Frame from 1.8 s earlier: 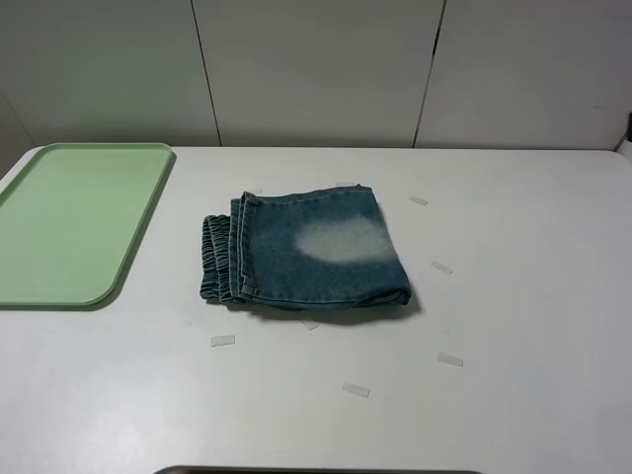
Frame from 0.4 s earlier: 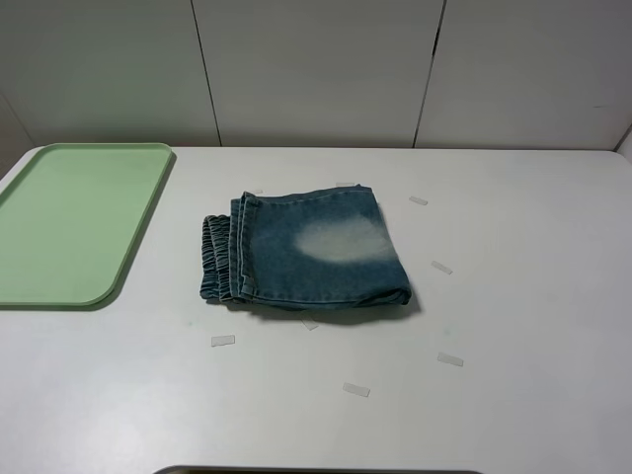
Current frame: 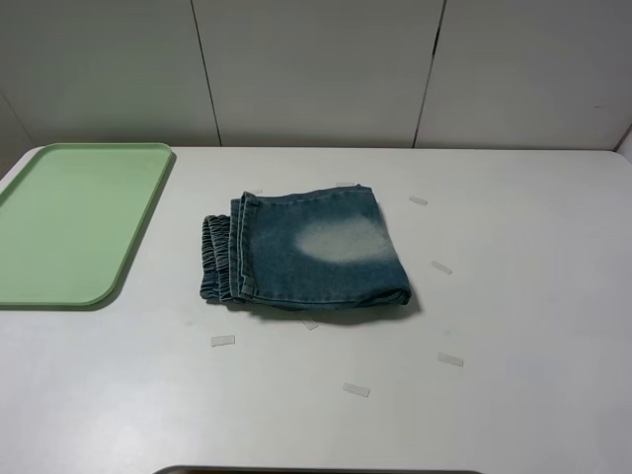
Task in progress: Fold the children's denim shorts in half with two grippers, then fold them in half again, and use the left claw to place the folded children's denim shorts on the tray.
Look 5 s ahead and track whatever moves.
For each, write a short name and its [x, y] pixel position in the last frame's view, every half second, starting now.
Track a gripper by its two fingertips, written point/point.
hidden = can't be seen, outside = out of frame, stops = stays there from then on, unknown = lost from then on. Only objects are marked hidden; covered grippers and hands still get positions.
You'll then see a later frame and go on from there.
folded denim shorts: [305, 250] [305, 250] [305, 250] [305, 250] [305, 250] [305, 250] [305, 250] [305, 250] [305, 250] [305, 250] [327, 247]
left gripper: outside outside outside outside outside [123, 193]/[58, 222] [176, 213]/[120, 239] [185, 232]/[130, 258] [212, 230]/[161, 257] [251, 240]/[206, 264] [270, 249]/[244, 265]

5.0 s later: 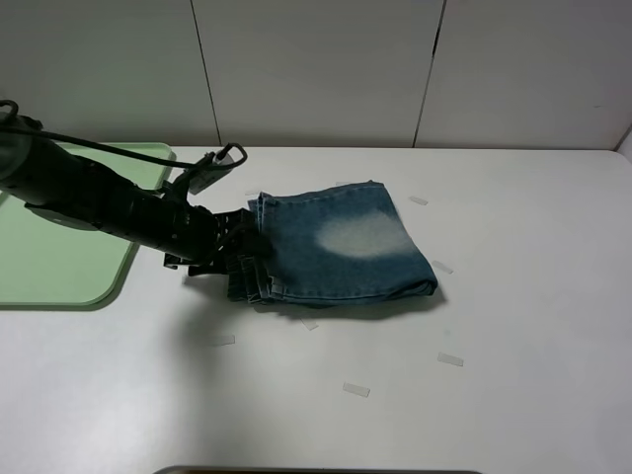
folded denim shorts: [329, 247] [298, 239] [266, 231] [207, 221] [128, 210] [97, 202] [75, 204] [63, 205] stops
left gripper: [272, 250]/[247, 265] [237, 238]/[220, 250] [202, 226]/[193, 235] [155, 207]/[148, 214] [99, 183]/[91, 190] [64, 176]/[56, 183] [47, 183]/[39, 190] [40, 184]/[29, 191] [49, 179]/[28, 186] [53, 159]/[25, 165] [48, 118]/[24, 119]

